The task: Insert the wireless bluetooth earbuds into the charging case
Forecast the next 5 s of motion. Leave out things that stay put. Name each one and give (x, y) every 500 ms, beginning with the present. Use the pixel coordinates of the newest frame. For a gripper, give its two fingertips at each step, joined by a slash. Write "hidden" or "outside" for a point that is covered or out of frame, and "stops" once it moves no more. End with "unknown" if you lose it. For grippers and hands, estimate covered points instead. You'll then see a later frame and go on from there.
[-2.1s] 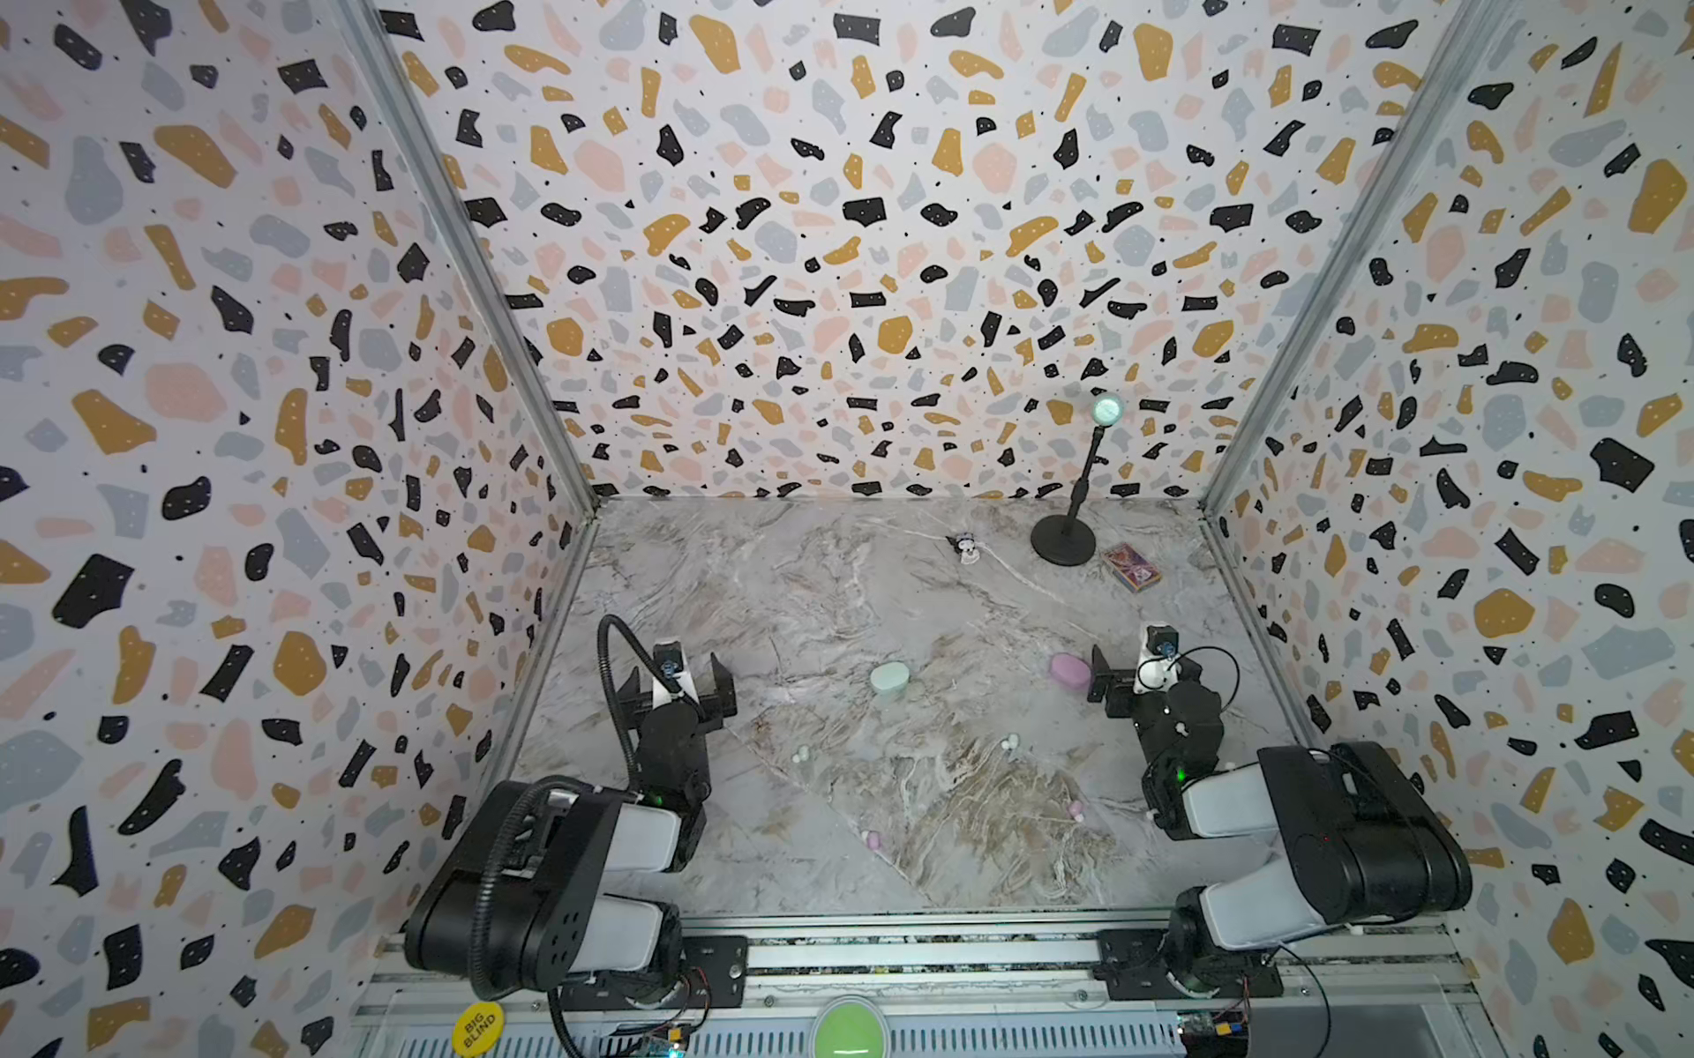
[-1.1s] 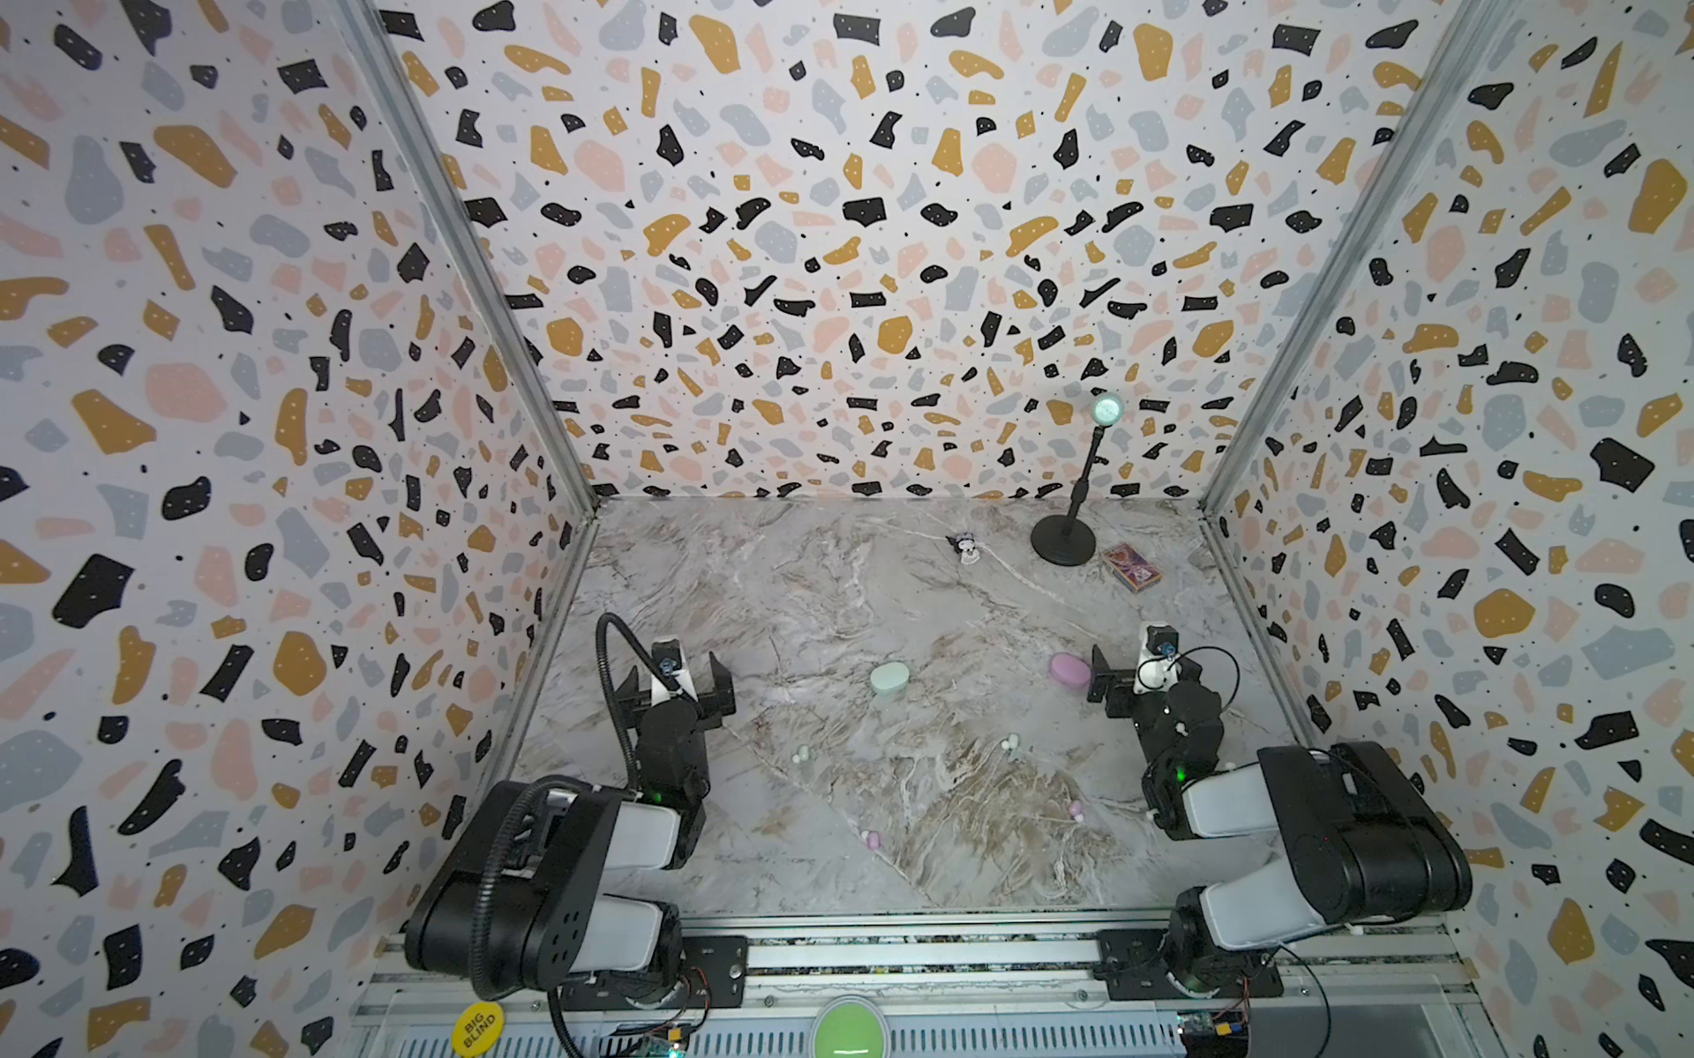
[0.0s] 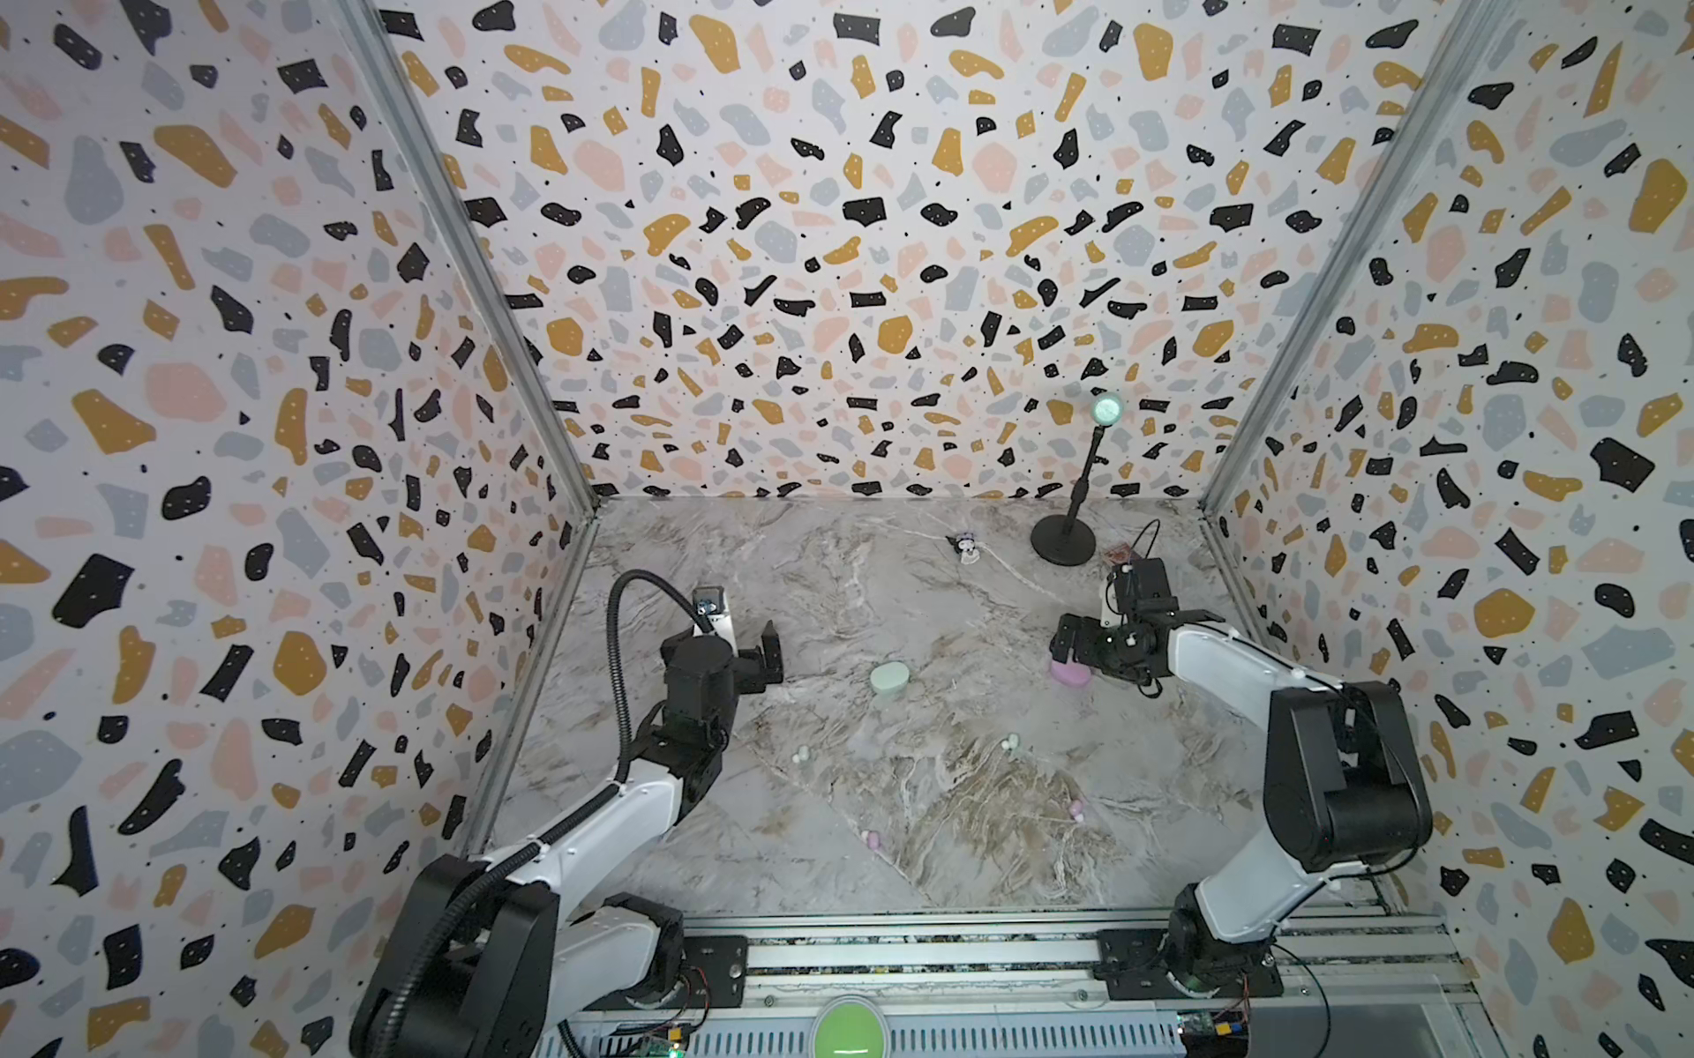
pink charging case: (1069, 669) (1069, 669) (1061, 665) (1055, 664) (1055, 664) (1053, 664) (1046, 664) (1022, 658) (990, 656) (978, 658) (974, 664)
robot's left gripper: (697, 629)/(767, 627) (708, 624)/(778, 622) (710, 626)/(779, 624) (708, 627)/(777, 625) (708, 628)/(777, 625) (707, 627)/(777, 625) (776, 623)/(840, 640) (902, 656)/(947, 704) (963, 642)/(995, 703) (968, 642)/(996, 693) (970, 636)/(995, 680)
robot's right gripper: (1052, 646)/(1109, 663) (1048, 658)/(1102, 685) (1023, 639)/(1076, 664) (1035, 652)/(1081, 669) (1036, 661)/(1075, 673) (1038, 660)/(1075, 672) (1024, 662)/(1062, 671) (997, 659)/(1034, 664) (962, 646)/(998, 647) (952, 656)/(988, 655) (952, 658)/(991, 657)

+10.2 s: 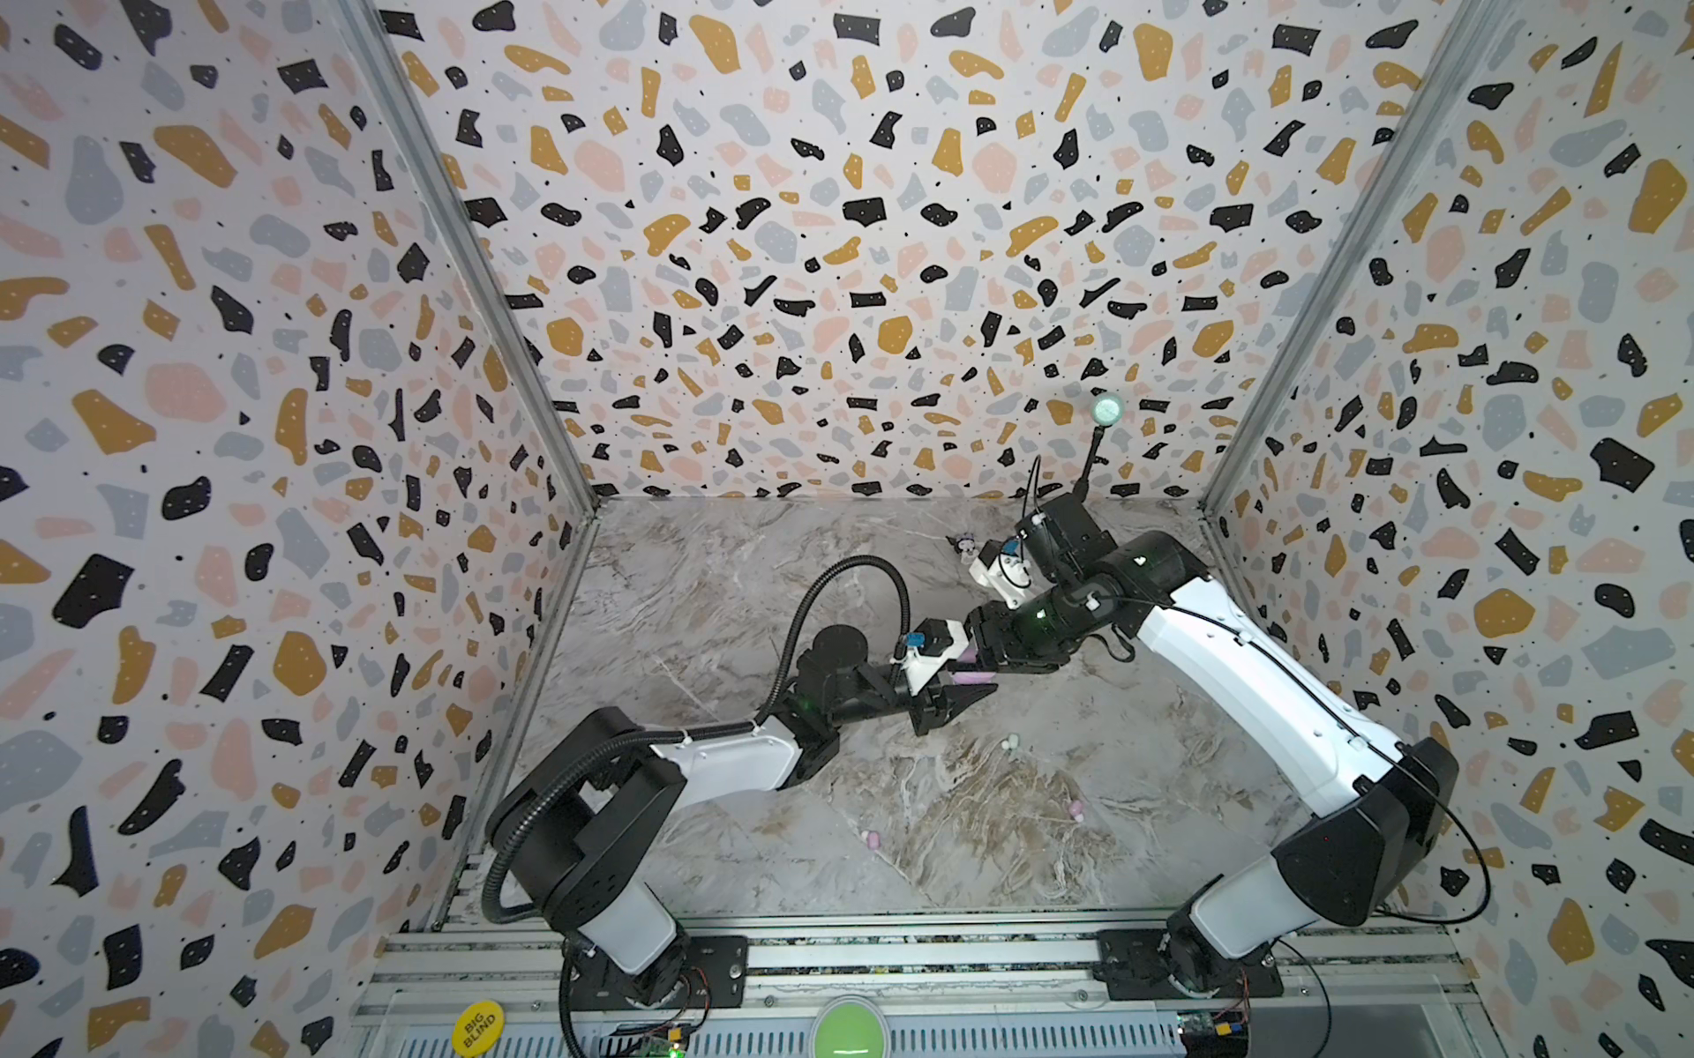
robot's right gripper: (948, 667)/(984, 668) (949, 668)/(985, 670) (950, 669)/(986, 671) (949, 669)/(986, 671) (961, 653)/(1013, 660) (987, 664)/(1037, 648) (989, 681)/(1037, 647) (988, 662)/(1039, 630) (980, 648)/(1031, 623) (978, 650)/(1028, 629) (1009, 683)/(1058, 671)

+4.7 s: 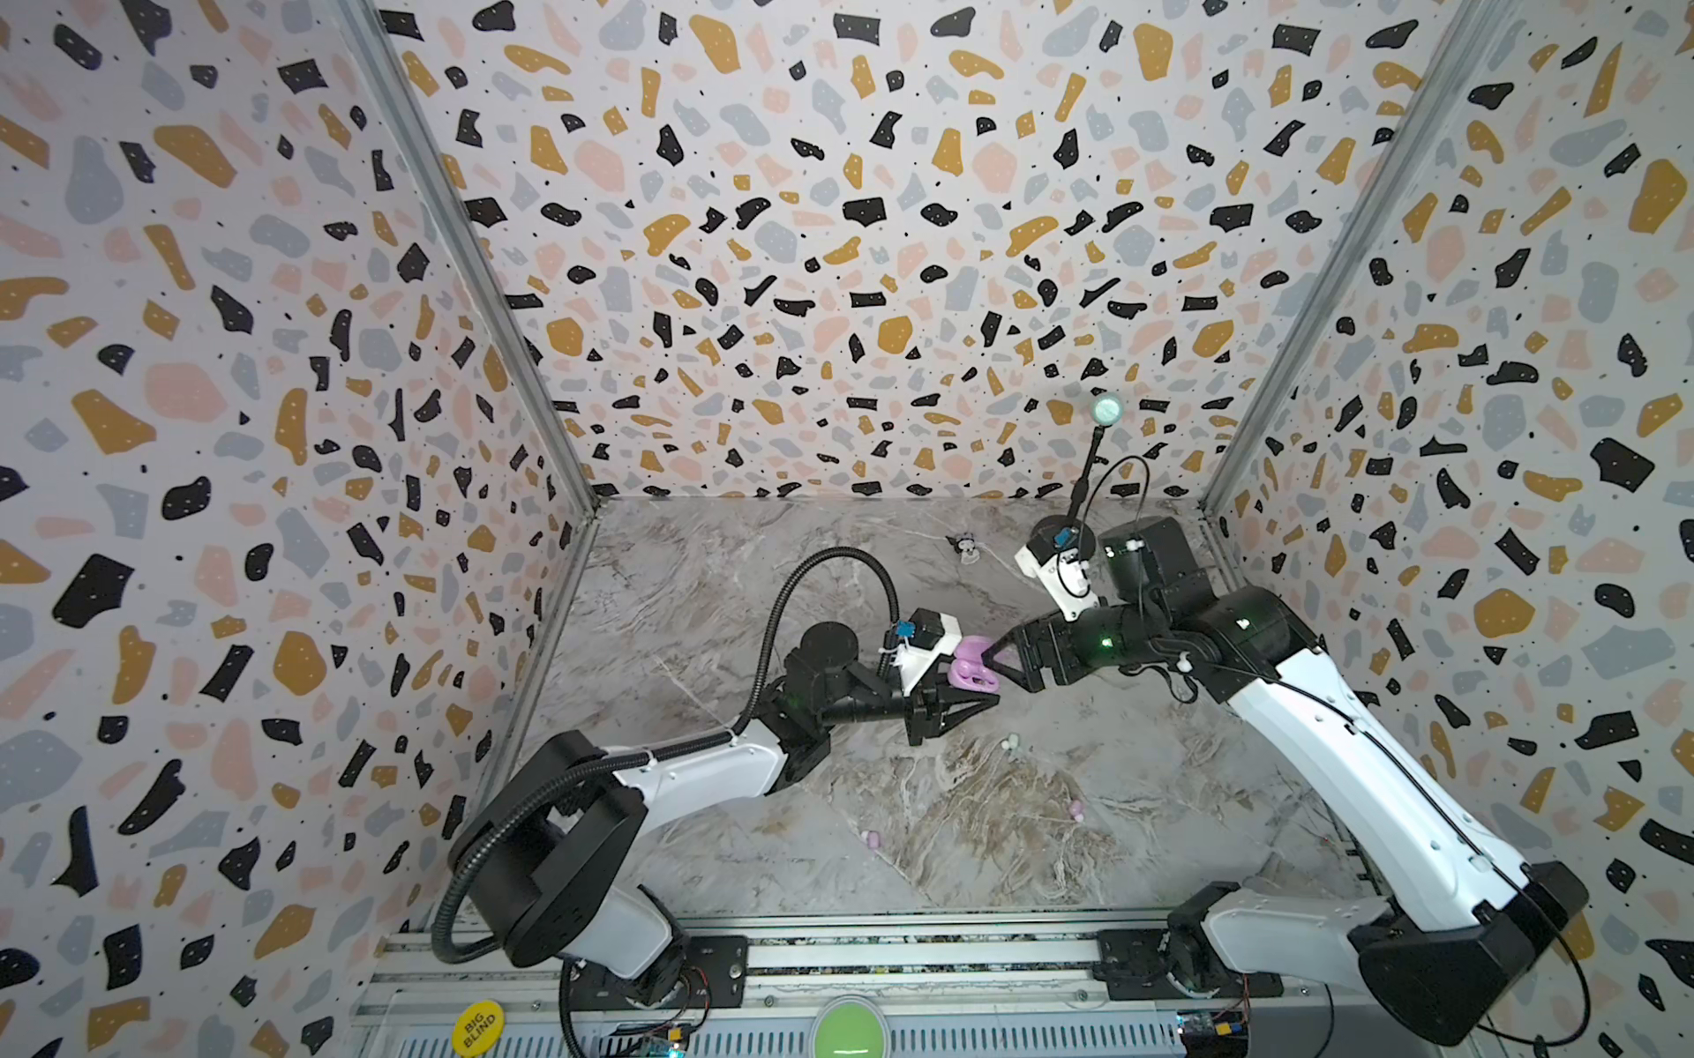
pink charging case: (971, 661) (964, 651) (949, 665) (940, 671) (940, 676) (937, 677) (937, 677) (950, 653) (964, 646) (967, 653) (974, 664)
robot's left gripper: (989, 673)/(998, 700) (976, 657)/(987, 684) (964, 671)/(975, 697) (956, 676)/(967, 702) (956, 679)/(966, 706) (954, 681)/(964, 708) (954, 681)/(964, 709) (970, 658)/(980, 684) (984, 650)/(992, 678) (990, 658)/(996, 687) (1000, 669)/(1004, 701)
robot's right gripper: (984, 658)/(1032, 637) (1018, 705)/(1070, 706) (1048, 766)/(1089, 786) (1058, 787)/(1088, 805) (1064, 796)/(1089, 810) (1069, 803)/(1084, 811) (1073, 805)/(1082, 811) (1045, 704)/(1053, 708) (1037, 643)/(1043, 644) (1000, 664)/(1003, 662) (985, 669)/(989, 667)

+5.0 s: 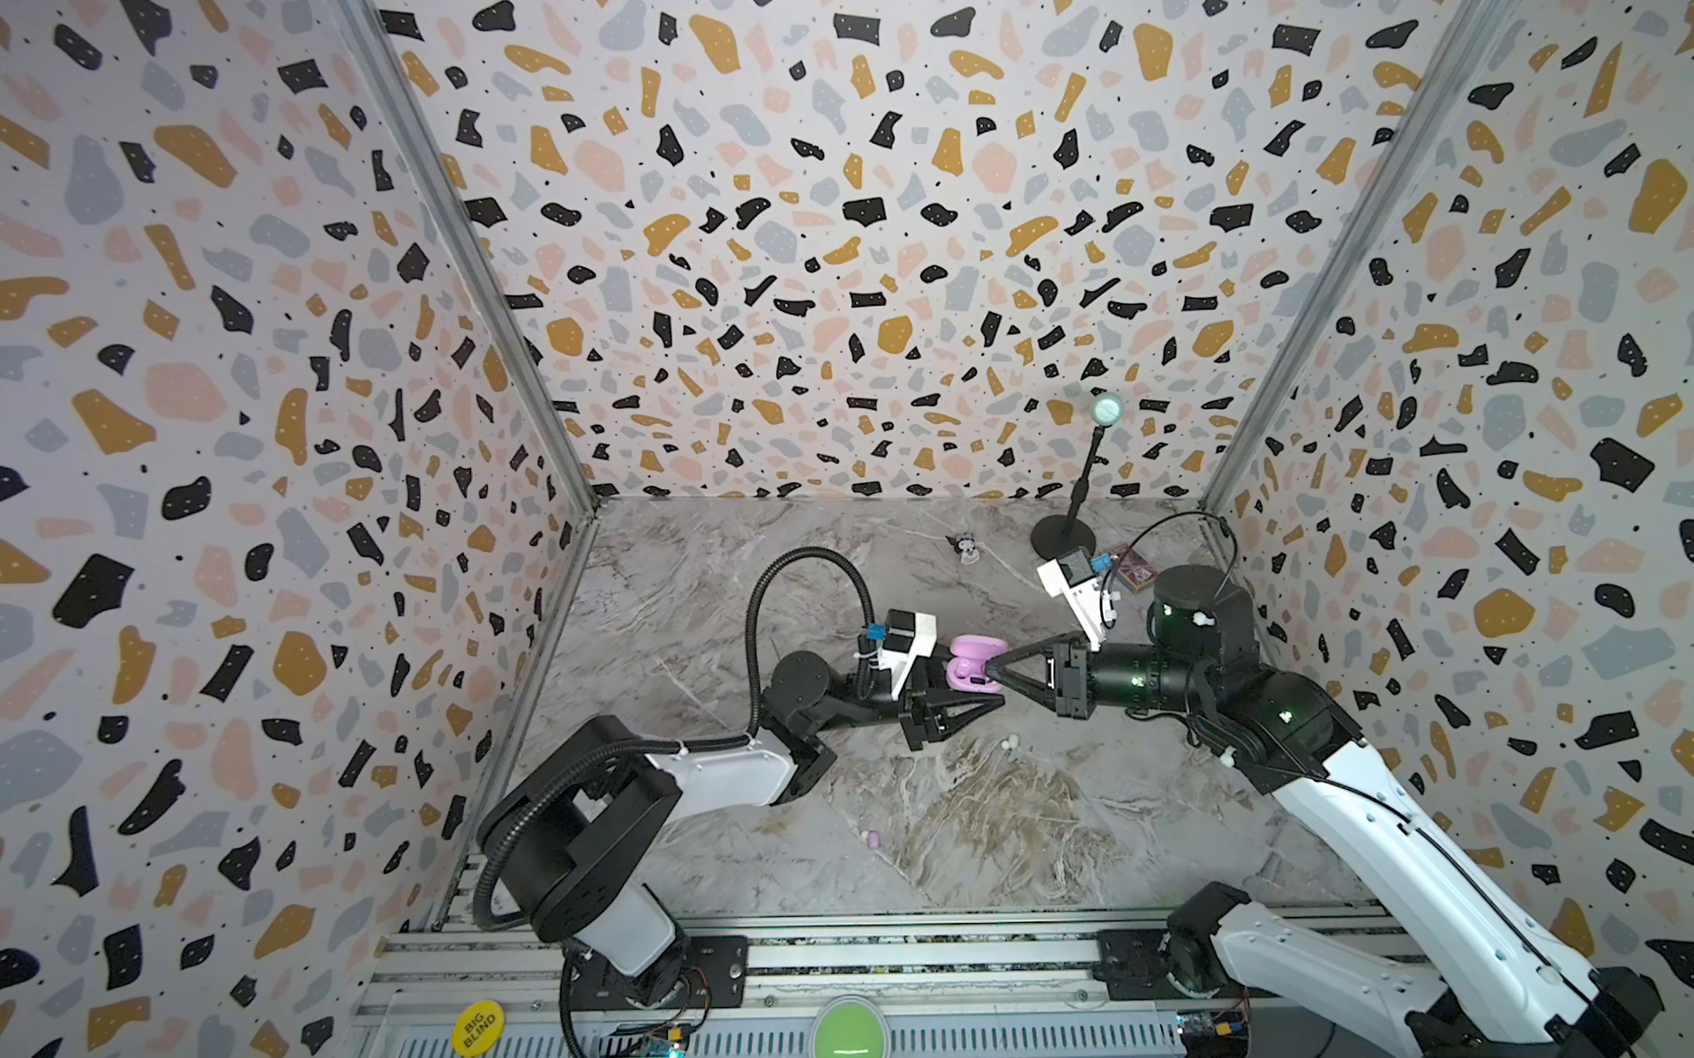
pink charging case: (974, 664) (979, 667) (979, 661) (973, 665) (926, 645) (865, 602) (845, 574) stops
pink earbud: hidden hidden (982, 677) (976, 679) (928, 658) (868, 615) (847, 587) stops
robot's left gripper: (1000, 669)/(1004, 700) (1004, 674)/(1007, 705) (1003, 672)/(1008, 703) (1002, 671)/(1006, 702) (943, 649)/(953, 675) (880, 601)/(896, 622) (859, 576)/(876, 595) stops
robot's right gripper: (986, 668)/(990, 666) (984, 668)/(989, 666) (989, 667)/(1004, 661) (988, 671)/(1006, 664) (994, 719)/(1017, 704) (912, 846)/(946, 817) (859, 853)/(895, 817) (862, 851)/(896, 814) (879, 838)/(915, 803) (895, 829)/(931, 795) (897, 821)/(932, 786)

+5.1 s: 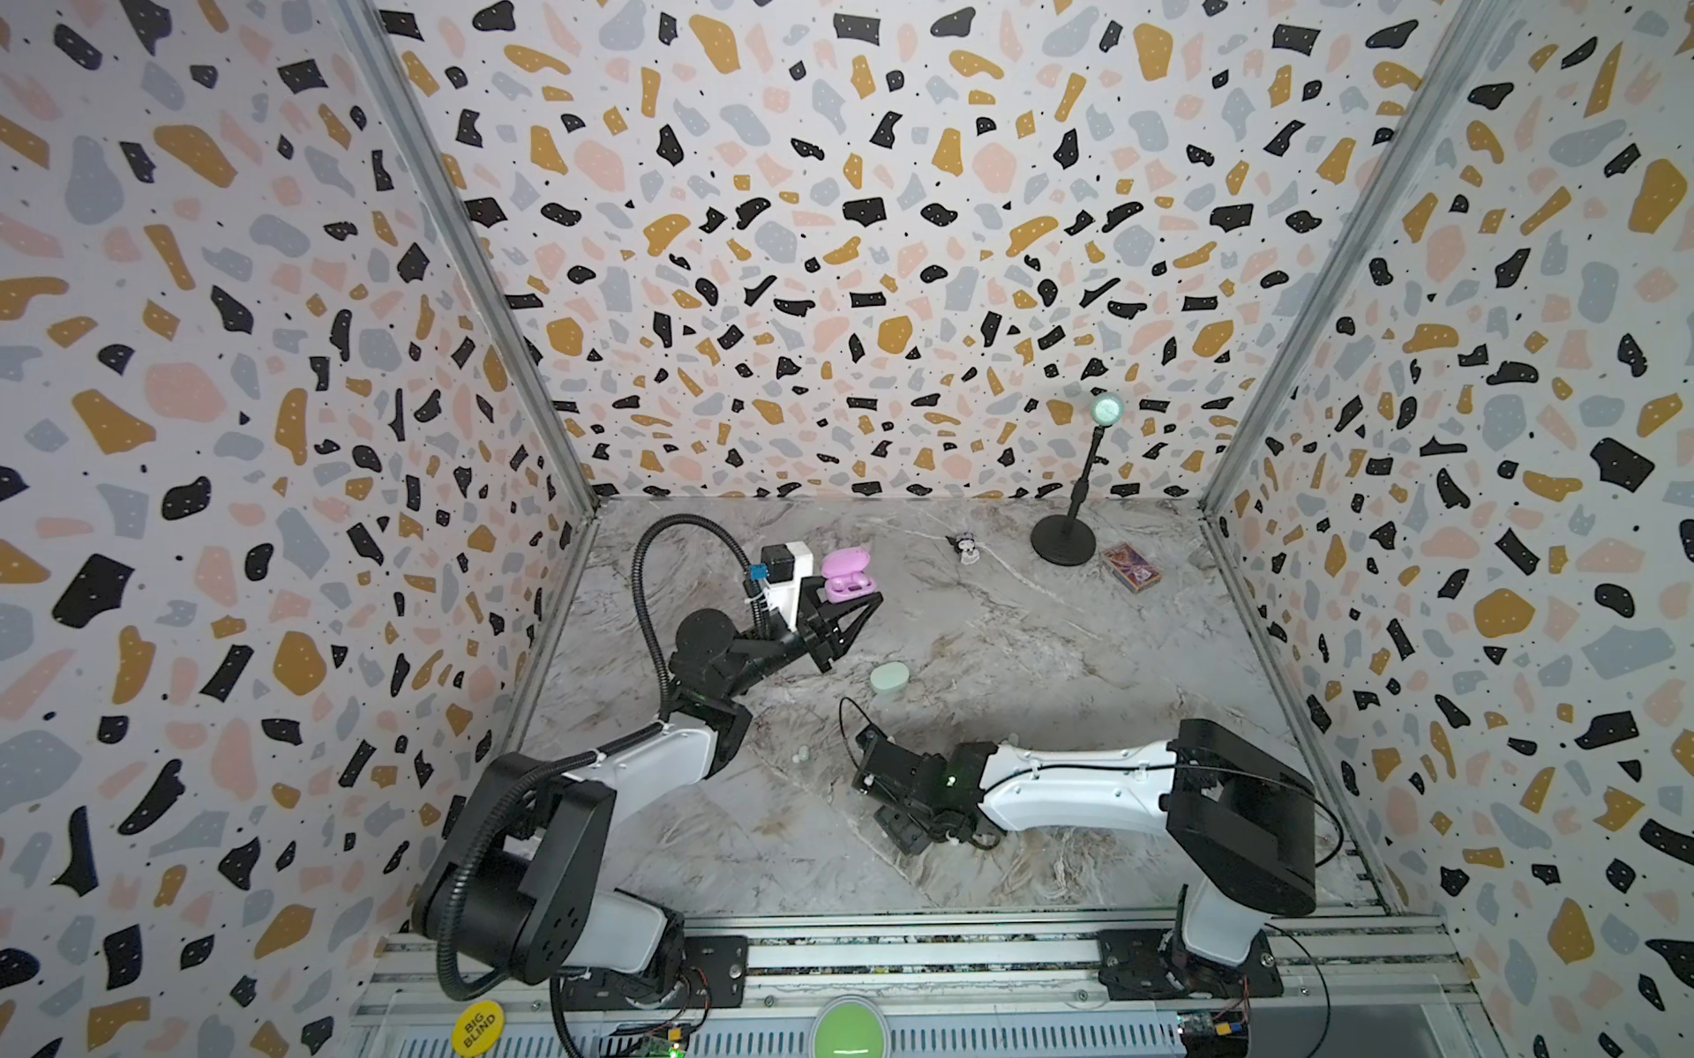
pink charging case: (847, 574) (847, 574) (848, 577) (852, 579) (850, 577) (852, 579) (862, 588) (873, 598) (893, 617) (903, 630) (900, 632)
pink earbud: (850, 587) (850, 587) (850, 590) (854, 592) (852, 590) (854, 592) (865, 601) (876, 611) (895, 630) (905, 643) (900, 645)
robot's left gripper: (864, 577)/(879, 595) (863, 577)/(879, 595) (865, 581)/(881, 598) (868, 582)/(884, 600) (865, 580)/(881, 598) (867, 581)/(883, 600) (879, 590)/(894, 610) (889, 601)/(904, 622) (905, 620)/(920, 643) (920, 630)/(933, 657) (921, 628)/(933, 656)
robot's right gripper: (896, 819)/(932, 784) (875, 797)/(917, 780) (875, 807)/(901, 805) (868, 822)/(888, 822) (868, 828)/(885, 828) (876, 827)/(885, 827) (894, 780)/(903, 780) (940, 707)/(948, 708) (944, 637)/(951, 639) (917, 608)/(923, 610) (897, 613)/(902, 615)

